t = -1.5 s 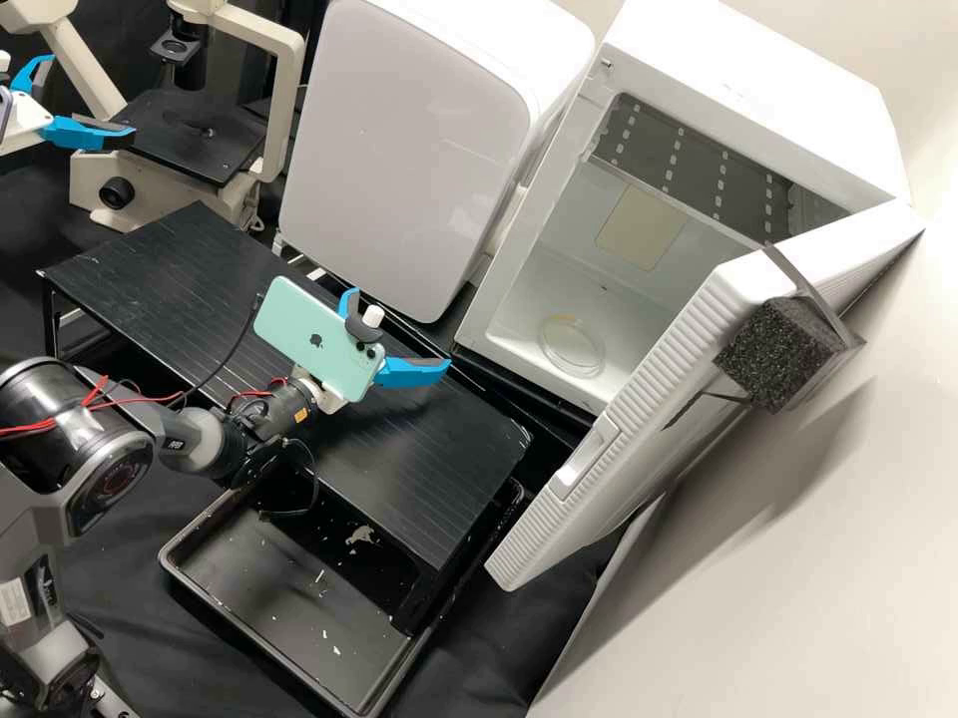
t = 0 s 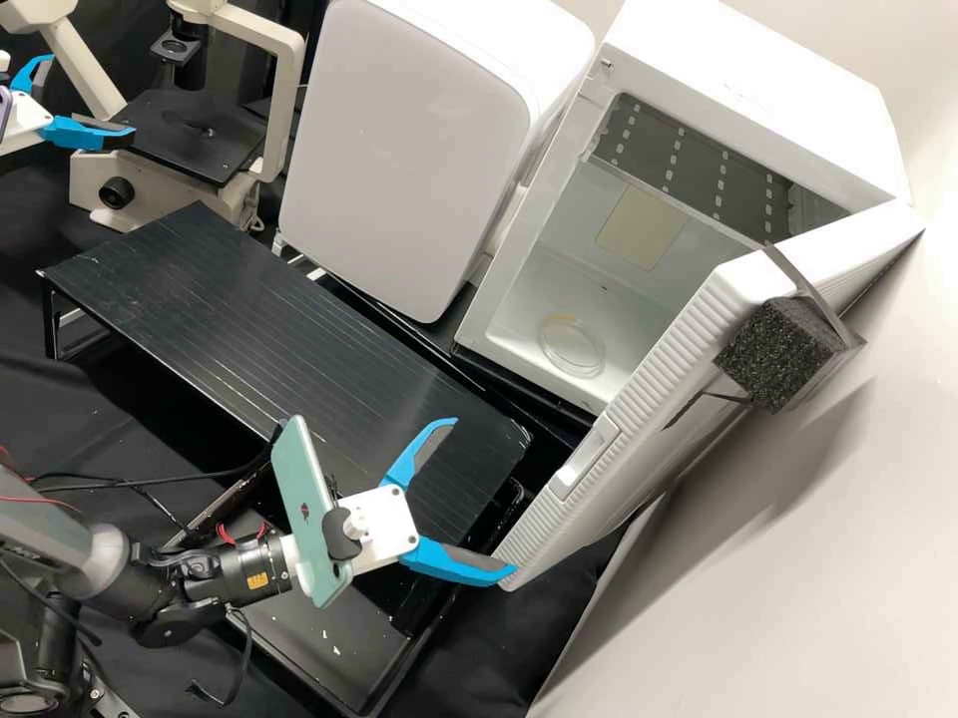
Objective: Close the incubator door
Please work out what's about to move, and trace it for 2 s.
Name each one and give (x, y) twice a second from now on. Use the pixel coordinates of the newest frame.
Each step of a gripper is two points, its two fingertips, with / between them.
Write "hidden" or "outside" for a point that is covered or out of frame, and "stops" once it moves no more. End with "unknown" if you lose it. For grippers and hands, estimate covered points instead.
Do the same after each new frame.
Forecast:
white incubator door: (700, 386) (700, 386) (699, 384) (688, 360) (663, 302)
robot's right gripper: (507, 574)/(448, 421) (540, 597)/(488, 444) (541, 578)/(487, 430) (527, 554)/(470, 407) (464, 419)/(362, 315)

